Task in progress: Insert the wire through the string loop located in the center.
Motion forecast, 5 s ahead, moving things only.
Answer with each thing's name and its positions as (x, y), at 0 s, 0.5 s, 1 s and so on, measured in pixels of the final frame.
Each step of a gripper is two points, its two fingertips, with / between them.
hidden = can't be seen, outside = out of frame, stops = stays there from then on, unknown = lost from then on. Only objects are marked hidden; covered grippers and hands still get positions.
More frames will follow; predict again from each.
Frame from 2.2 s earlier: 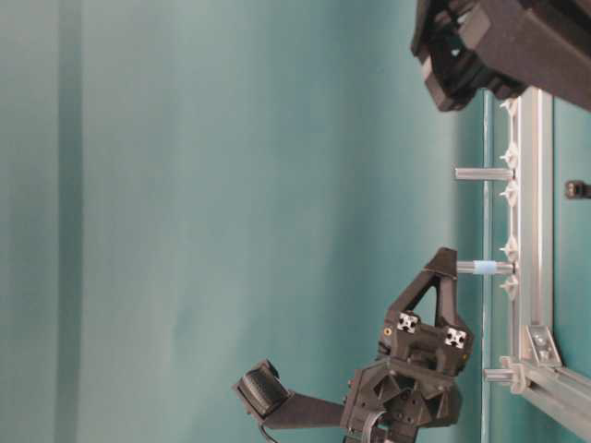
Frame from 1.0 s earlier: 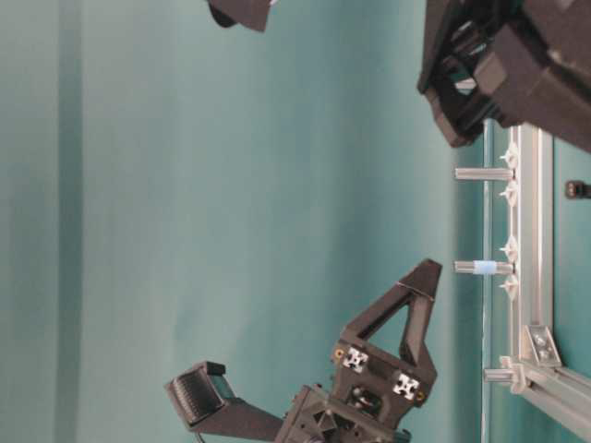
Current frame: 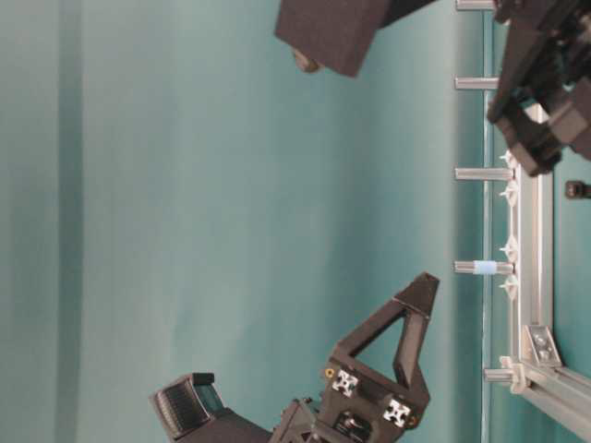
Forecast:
black zip tie loop: (578, 190) (579, 193) (579, 195) (578, 198) (578, 203) (577, 201) (578, 193) stops
left gripper: (435, 277)/(429, 273) (446, 286)/(440, 282) (450, 289)/(444, 285) stops

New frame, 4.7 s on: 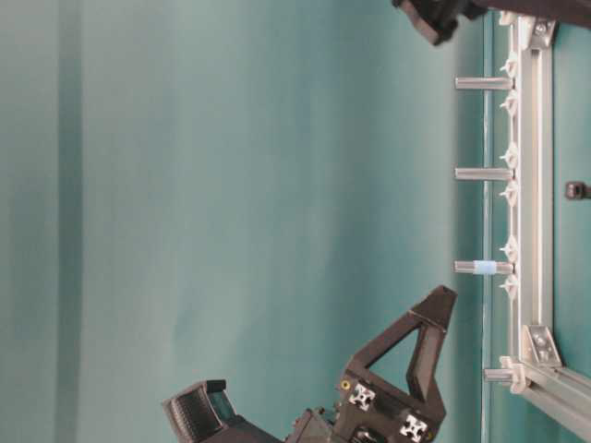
left gripper: (452, 292)/(446, 286) (455, 292)/(448, 286) (456, 292)/(449, 286) (456, 292)/(449, 286) (456, 292)/(449, 286) (456, 292)/(449, 286) (456, 292)/(449, 286) (462, 294)/(455, 289) (469, 297)/(462, 293) (502, 309)/(486, 302) (527, 320)/(503, 305)

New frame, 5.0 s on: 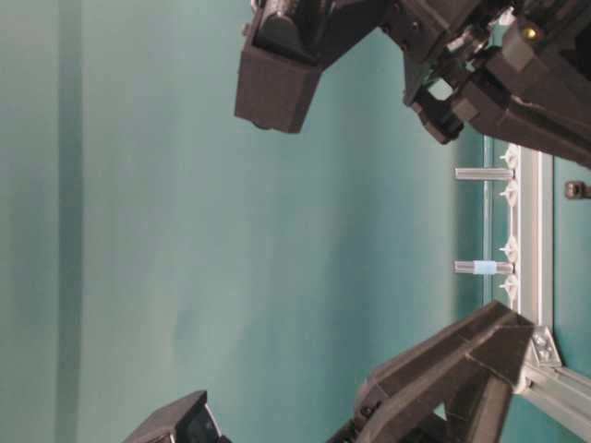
left gripper: (527, 320)/(503, 305) (531, 317)/(506, 299) (589, 275)/(580, 250) outside outside outside outside outside outside outside outside
right gripper: outside outside outside outside outside outside outside outside outside (578, 133)/(589, 85) (575, 110)/(589, 61)

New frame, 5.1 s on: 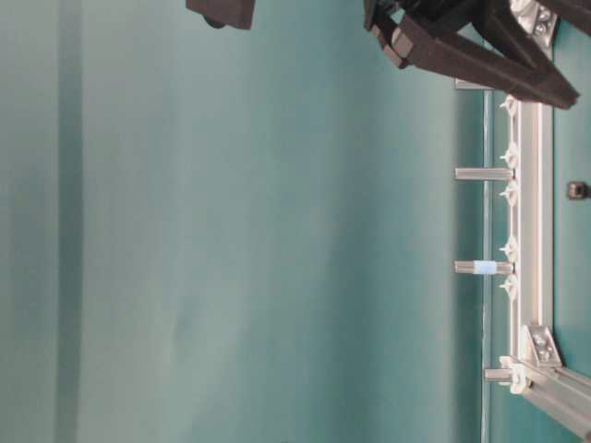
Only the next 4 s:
right gripper: (573, 102)/(589, 52) (574, 102)/(589, 52) (576, 102)/(589, 52) (577, 102)/(589, 52) (576, 103)/(589, 54) (573, 103)/(589, 54) (553, 101)/(585, 52) (494, 93)/(550, 46) (471, 89)/(522, 43)

